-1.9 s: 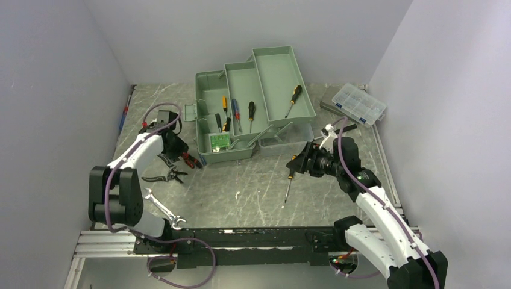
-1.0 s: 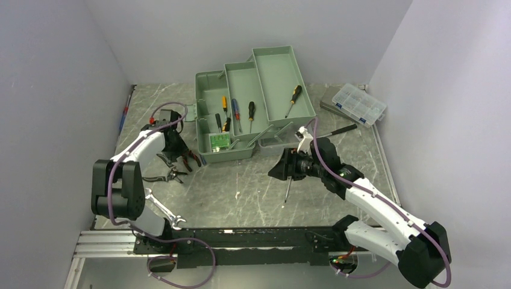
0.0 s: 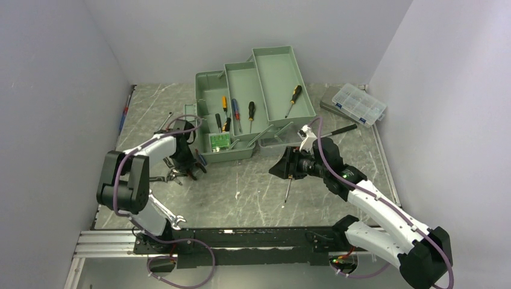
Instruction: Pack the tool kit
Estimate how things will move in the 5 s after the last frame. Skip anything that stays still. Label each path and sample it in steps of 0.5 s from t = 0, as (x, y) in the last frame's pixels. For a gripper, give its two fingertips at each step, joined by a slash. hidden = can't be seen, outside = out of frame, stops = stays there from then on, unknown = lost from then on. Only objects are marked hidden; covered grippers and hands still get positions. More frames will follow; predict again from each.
red and black pliers: (194, 166) (208, 187) (220, 192) (222, 195) (223, 196) (220, 197) (209, 193) (214, 125) (218, 115) (222, 120) (224, 124)
robot's left gripper: (188, 172)/(190, 171) (203, 192)/(206, 191) (216, 198)/(218, 197) (221, 203)/(223, 202) (220, 204)/(222, 203) (209, 204)/(219, 200) (177, 183)/(195, 175) (167, 172)/(186, 166) (181, 154)/(198, 149) (193, 142)/(207, 137) (205, 141)/(209, 140)
robot's right gripper: (270, 170)/(281, 169) (255, 182)/(265, 181) (245, 196)/(255, 197) (233, 202)/(243, 203) (227, 209)/(229, 210) (223, 210)/(226, 211) (216, 206)/(219, 205) (219, 139)/(222, 138) (225, 122)/(229, 121) (217, 123)/(228, 120) (237, 108)/(250, 106)

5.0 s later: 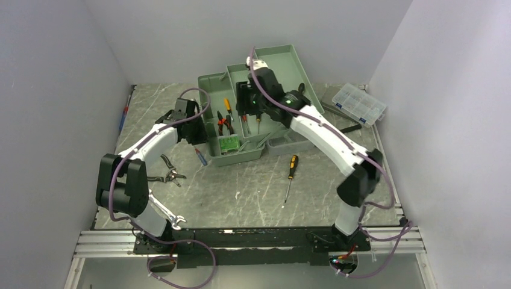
green toolbox with clear lid: (259, 110) (256, 112) (250, 117) stops
red and black pliers: (224, 124) (221, 124) (214, 130) stops
long yellow and black screwdriver: (291, 177) (291, 177) (296, 183) (302, 184) (300, 181) (309, 167) (302, 111) (277, 83) (270, 99) (265, 101) (266, 100)
robot's left gripper: (205, 141)/(209, 140) (204, 141)/(204, 141) (195, 148)/(195, 148) (184, 142)/(199, 139) (180, 142)/(195, 140) (180, 142)/(195, 140) (181, 142)/(195, 140) (179, 142)/(194, 140) (168, 141)/(182, 138) (168, 141)/(183, 138) (165, 144)/(178, 139)
robot's right gripper: (237, 108)/(250, 106) (281, 151)/(294, 150) (292, 177)/(309, 182) (299, 169)/(312, 177) (304, 172)/(305, 173) (316, 160)/(318, 162) (303, 101)/(306, 102) (274, 76)/(277, 76) (266, 85)/(273, 84) (296, 76)/(311, 79) (322, 97)/(335, 104)

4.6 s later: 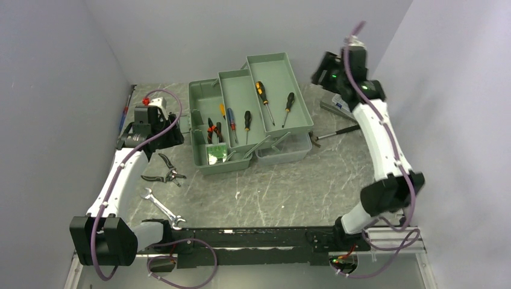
small blue and red screwdriver: hidden hidden hidden (198, 156) (196, 157) (190, 166) (186, 170) (184, 149) (209, 123) (215, 119) (216, 121)
robot's left gripper: (168, 141)/(183, 138) (164, 146)/(174, 141) (188, 165)/(196, 160) (191, 160)/(200, 156) (195, 160)/(197, 159) (189, 172)/(192, 171) (185, 172)/(185, 172) (186, 155)/(186, 155) (210, 127)/(210, 127) (213, 122)/(221, 118) (190, 126)/(210, 120)
robot's right gripper: (313, 77)/(327, 83) (319, 104)/(331, 110) (315, 115)/(327, 120) (313, 116)/(325, 120) (312, 116)/(323, 121) (310, 116)/(321, 121) (310, 116)/(320, 121) (309, 116)/(320, 121) (312, 119)/(323, 123) (317, 120)/(329, 125) (317, 120)/(330, 125)

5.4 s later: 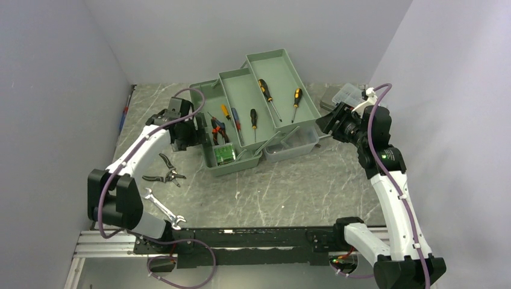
green toolbox with clear lid: (253, 116) (253, 116) (249, 120) (238, 129) (237, 129) (237, 129) (237, 129) (242, 127) (250, 122) (249, 119) (245, 121)
red and black pliers: (218, 133) (218, 133) (213, 135) (201, 143) (200, 143) (200, 143) (200, 143) (206, 144) (217, 143) hidden hidden
long yellow and black screwdriver: (270, 99) (270, 99) (264, 104) (252, 115) (252, 115) (252, 115) (249, 114) (241, 113) (240, 111) (234, 117) (229, 122)
small blue and red screwdriver: (217, 122) (217, 122) (212, 124) (202, 131) (201, 132) (201, 132) (201, 132) (205, 132) hidden hidden hidden
robot's left gripper: (187, 148)/(206, 143) (197, 149)/(203, 147) (194, 149)/(194, 149) (179, 159)/(179, 159) (179, 159)/(179, 159) (180, 159)/(180, 159) (180, 159)/(180, 159) (188, 160)/(188, 160) (204, 157)/(204, 157) (212, 154)/(212, 154) (216, 153)/(216, 153)
robot's right gripper: (318, 120)/(330, 125) (324, 122)/(337, 128) (335, 119)/(348, 126) (315, 125)/(327, 131) (295, 134)/(304, 138) (288, 142)/(294, 144) (293, 143)/(294, 143) (298, 128)/(299, 128) (300, 113)/(300, 112) (267, 108)/(270, 107) (216, 129)/(226, 124)

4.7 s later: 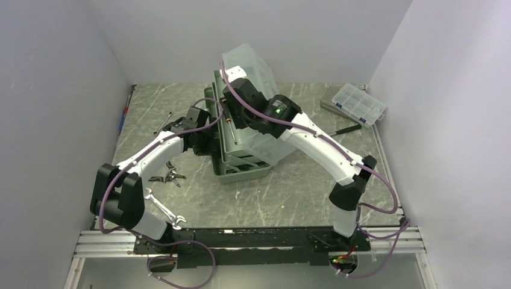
robot's left gripper: (215, 153)/(215, 153) (213, 154)/(217, 153) (193, 147)/(201, 144) (188, 146)/(198, 135) (195, 143)/(195, 143) (206, 134)/(206, 134) (207, 122)/(207, 122) (207, 131)/(210, 129) (210, 133)/(211, 127) (213, 126)/(210, 116) (217, 131)/(213, 120)
robot's right gripper: (237, 117)/(241, 115) (223, 123)/(236, 118) (252, 110)/(270, 108) (247, 116)/(267, 115) (252, 116)/(270, 117) (249, 119)/(266, 119) stops

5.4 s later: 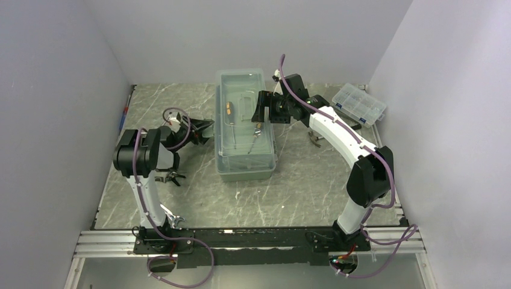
robot's left gripper: (215, 129)/(214, 121) (210, 127)/(211, 123) (214, 128)/(215, 120) (212, 127)/(215, 120) (213, 122)/(216, 116) (218, 114)/(220, 110) (213, 106)/(213, 106) (198, 117)/(198, 117) (218, 127)/(218, 127) (212, 127)/(212, 127) (189, 128)/(207, 121)
robot's right gripper: (252, 120)/(269, 121) (252, 120)/(270, 121) (253, 121)/(270, 122) (253, 121)/(270, 122) (254, 120)/(271, 121) (255, 120)/(272, 121) (255, 121)/(272, 121) (255, 120)/(272, 121) (255, 121)/(272, 121) (256, 118)/(277, 119) (292, 105)/(313, 109)

